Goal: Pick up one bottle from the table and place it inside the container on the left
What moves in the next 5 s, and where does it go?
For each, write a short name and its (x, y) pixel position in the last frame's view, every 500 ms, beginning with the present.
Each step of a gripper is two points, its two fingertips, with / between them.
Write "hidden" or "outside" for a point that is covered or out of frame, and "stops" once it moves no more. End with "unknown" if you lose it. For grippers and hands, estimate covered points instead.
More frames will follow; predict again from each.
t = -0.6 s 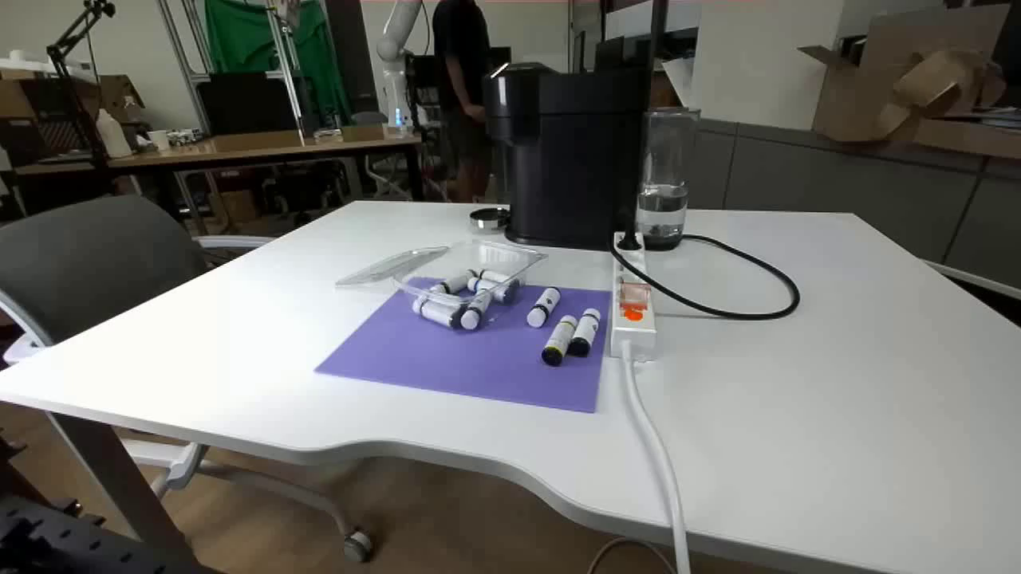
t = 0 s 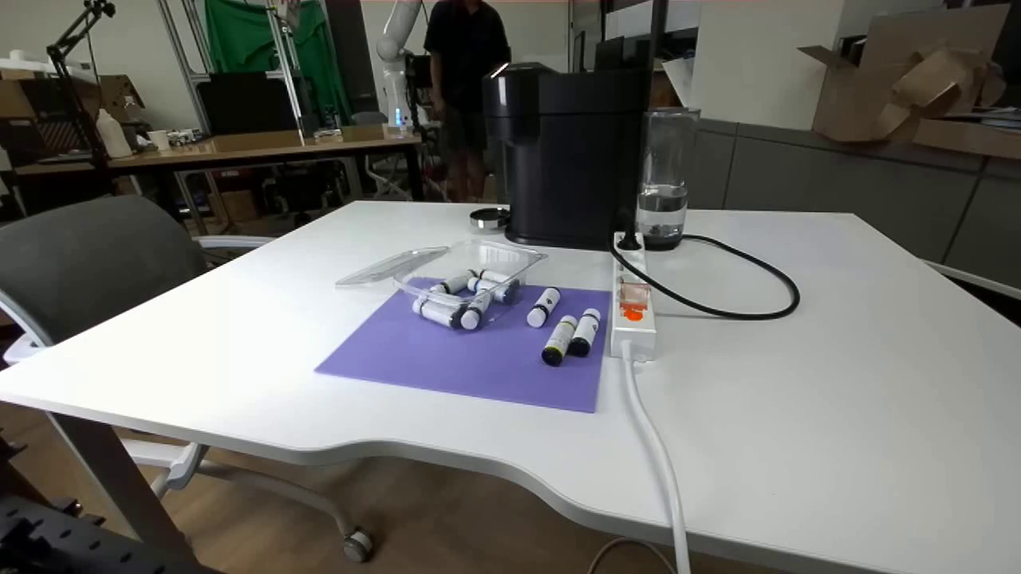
gripper: outside outside outside (570, 9)/(468, 35) (539, 82)/(444, 89) (553, 124)/(459, 128) (618, 225)/(522, 227) (618, 317)/(527, 310) (598, 319)/(515, 313) (599, 324)/(521, 316) (595, 344)/(519, 334)

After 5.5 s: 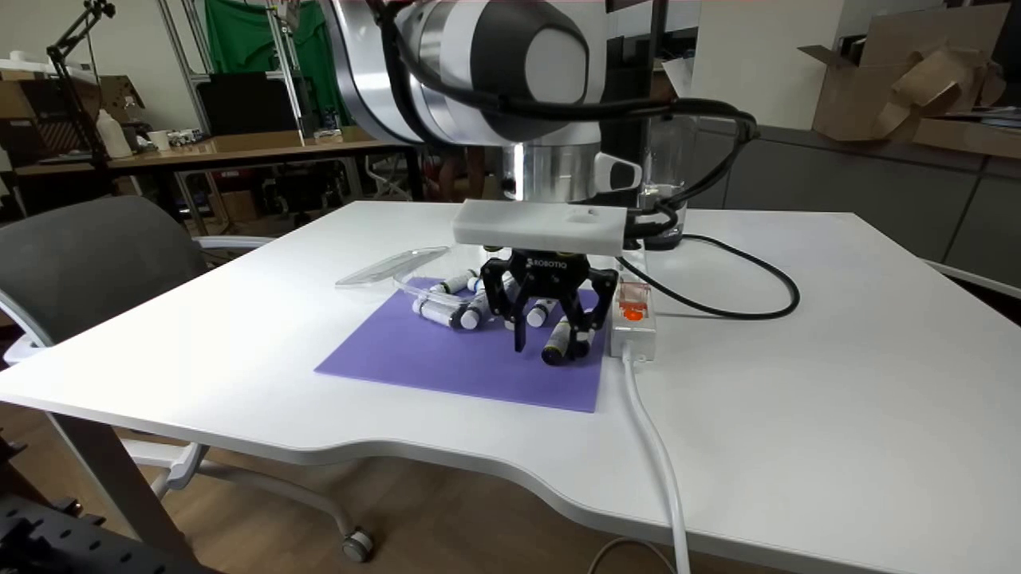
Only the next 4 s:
small white bottle with dark cap: (558, 340) (549, 333) (537, 286) (510, 216) (491, 209) (480, 232) (474, 256) (471, 279) (472, 283)
gripper: (573, 356)/(524, 349) (559, 357)/(537, 354) (552, 300)/(530, 298) (521, 222)/(499, 223) (505, 215)/(484, 216) (490, 242)/(470, 242) (487, 261)/(467, 261) (483, 270)/(462, 270) (502, 260)/(450, 261)

